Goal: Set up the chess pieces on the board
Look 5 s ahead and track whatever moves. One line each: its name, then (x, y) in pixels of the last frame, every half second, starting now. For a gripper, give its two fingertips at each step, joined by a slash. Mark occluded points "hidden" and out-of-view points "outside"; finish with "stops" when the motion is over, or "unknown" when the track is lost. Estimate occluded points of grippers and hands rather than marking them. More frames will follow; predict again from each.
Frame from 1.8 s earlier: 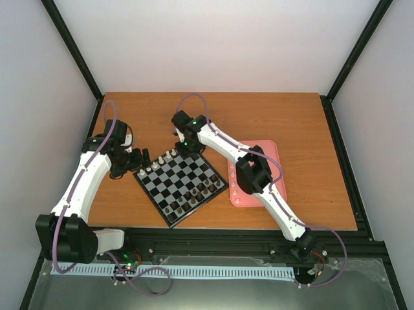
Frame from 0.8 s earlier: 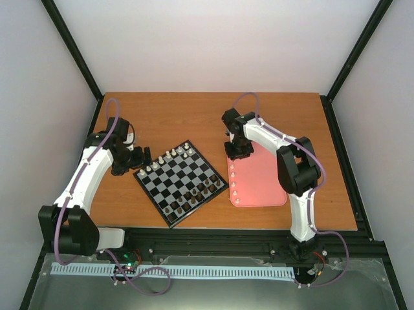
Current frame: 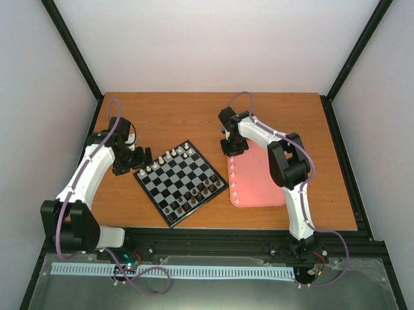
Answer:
white pawn: (232, 158) (232, 158) (232, 158) hidden hidden hidden hidden hidden (178, 159) stops
robot's right gripper: (230, 156)/(234, 155) (230, 157)/(234, 156) (231, 158)/(234, 158) (229, 149)/(230, 148) (185, 147)/(186, 146) (179, 154)/(180, 153) (176, 156)/(177, 156) (176, 157)/(177, 157) (176, 158)/(177, 158) (175, 159)/(179, 157) (173, 156)/(179, 154)

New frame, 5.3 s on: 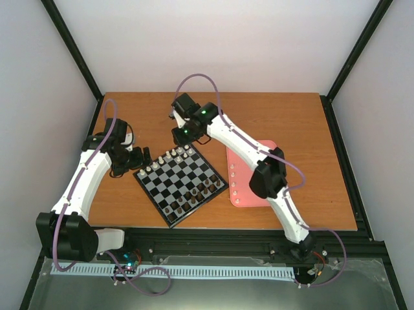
white pawn: (232, 166) (232, 166) (232, 166) hidden hidden hidden hidden hidden hidden hidden (171, 161)
robot's left gripper: (129, 169)/(152, 162) (145, 147)/(170, 145) (213, 153)/(230, 159) (228, 163)/(240, 168) (231, 164)/(238, 167) (231, 165)/(236, 167) (233, 166)/(234, 167) (231, 161)/(232, 161) (177, 155)/(178, 155) (171, 155)/(172, 155) (171, 160)/(172, 160)
robot's right gripper: (175, 143)/(183, 140) (234, 147)/(246, 145) (255, 160)/(267, 160) (265, 159)/(277, 160) stops

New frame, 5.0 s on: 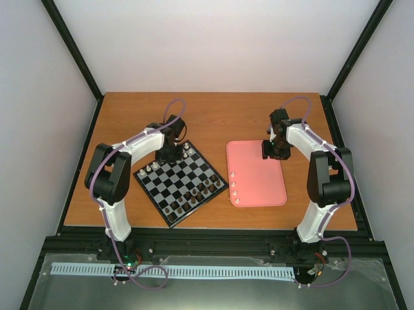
robot's left gripper: (171, 160)/(172, 160) (171, 160)/(172, 161) (168, 165)/(173, 165) (171, 158)/(183, 159) (219, 169)/(233, 176) (229, 173)/(238, 177) (230, 174)/(237, 177) (233, 175)/(236, 177) (228, 166)/(229, 167) (164, 165)/(165, 165) (164, 167)/(165, 167)

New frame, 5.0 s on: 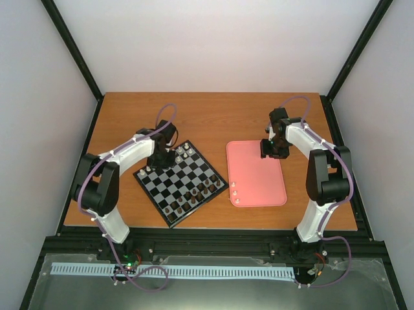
robot's left gripper: (164, 167)/(166, 167) (165, 166)/(166, 166) (165, 165)/(166, 165) (165, 167)/(166, 167) (162, 168)/(168, 168) (153, 160)/(171, 161) (184, 156)/(206, 164) (231, 174)/(241, 183) (233, 181)/(238, 185) (232, 183)/(236, 186) (233, 182)/(234, 182)

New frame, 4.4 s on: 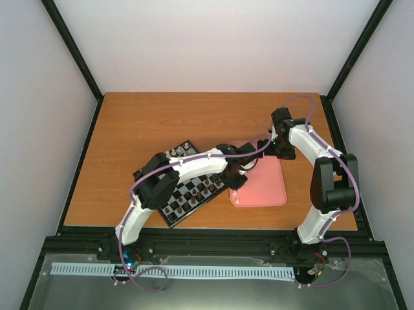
robot's left gripper: (232, 183)/(236, 186) (233, 182)/(234, 183) (203, 146)/(204, 146) (154, 171)/(155, 171) (158, 171)/(159, 171) (158, 170)/(159, 170) (158, 170)/(159, 170) (156, 170)/(161, 170) (146, 165)/(170, 165) (202, 160)/(221, 171) (236, 183)/(242, 189)

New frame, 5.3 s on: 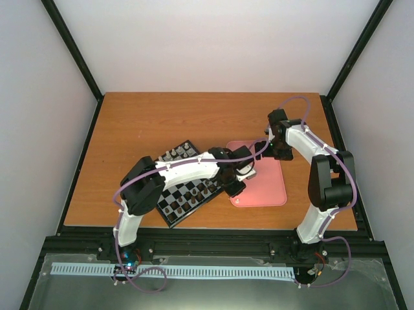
robot's left gripper: (236, 193)/(238, 195) (236, 192)/(238, 194) (236, 190)/(240, 194) (233, 186)/(240, 194) (233, 186)/(239, 192) (232, 188)/(238, 194) (235, 190)/(238, 193) (236, 189)/(236, 189) (229, 170)/(230, 170) (163, 170)/(164, 170) (149, 175)/(150, 175)
robot's right gripper: (257, 158)/(279, 159) (257, 158)/(279, 159) (256, 158)/(279, 159) (256, 158)/(279, 159) (256, 158)/(278, 159) (256, 159)/(278, 159) (255, 160)/(277, 161) (255, 159)/(277, 160) (254, 159)/(276, 159) (251, 157)/(272, 158) (249, 157)/(270, 158)

